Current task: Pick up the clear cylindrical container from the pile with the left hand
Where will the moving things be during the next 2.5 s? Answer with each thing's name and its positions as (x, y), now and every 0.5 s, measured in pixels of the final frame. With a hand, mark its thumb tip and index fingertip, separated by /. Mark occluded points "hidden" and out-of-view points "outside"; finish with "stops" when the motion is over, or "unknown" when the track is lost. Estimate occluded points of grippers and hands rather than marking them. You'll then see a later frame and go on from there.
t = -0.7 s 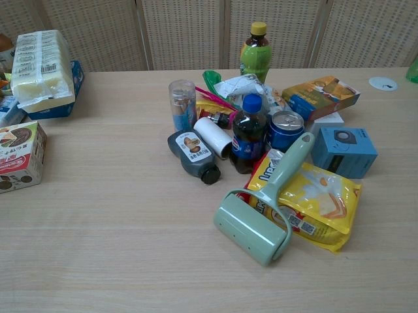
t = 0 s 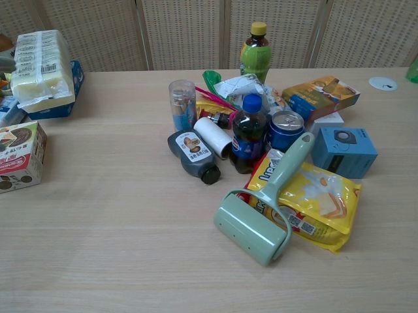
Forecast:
clear cylindrical container: (183, 106) (183, 106) (183, 106) (183, 106) (187, 110) (179, 87)
left robot hand: (8, 132)/(16, 63) (91, 124)/(83, 59) (137, 118)/(127, 62) (169, 124)/(158, 70) (188, 125)/(177, 88) (184, 99)/(171, 69)

